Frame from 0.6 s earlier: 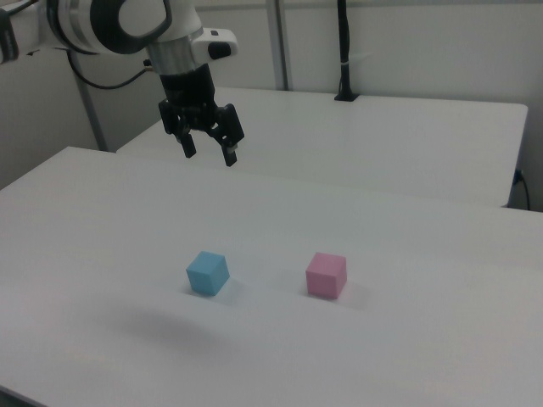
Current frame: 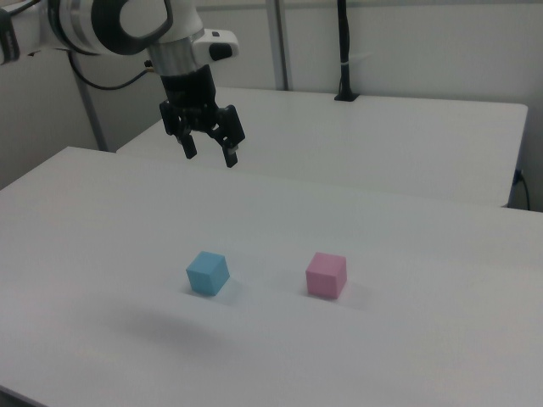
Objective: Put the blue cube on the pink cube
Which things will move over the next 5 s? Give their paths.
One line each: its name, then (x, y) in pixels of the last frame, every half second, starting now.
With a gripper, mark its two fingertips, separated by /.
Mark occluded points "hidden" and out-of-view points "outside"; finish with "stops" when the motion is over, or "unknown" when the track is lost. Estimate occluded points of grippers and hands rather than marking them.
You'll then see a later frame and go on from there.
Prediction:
blue cube: (208, 273) (208, 273) (208, 273) (208, 273) (208, 273) (208, 273) (208, 273) (208, 273) (212, 268) (239, 257) (282, 246)
gripper: (233, 165)/(195, 158) (233, 165)/(196, 158) (234, 167)/(196, 160) (235, 184)/(193, 181) (226, 229)/(186, 220) (220, 252)/(185, 240) (219, 262)/(187, 250) (222, 272)/(190, 262) (219, 273)/(200, 267) (243, 240)/(223, 234) (307, 227)/(285, 222)

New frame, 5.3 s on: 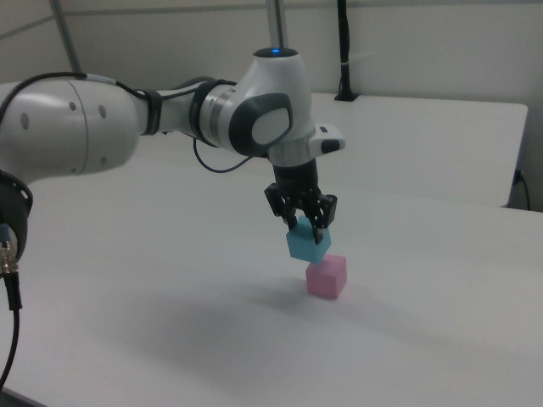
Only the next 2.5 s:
blue cube: (309, 239) (315, 244) (321, 248) (325, 251) stops
gripper: (320, 241)/(298, 236) (329, 251)/(307, 246) (346, 253)/(309, 244) (350, 226)/(314, 215) (286, 182)/(257, 165) (244, 161)/(216, 146)

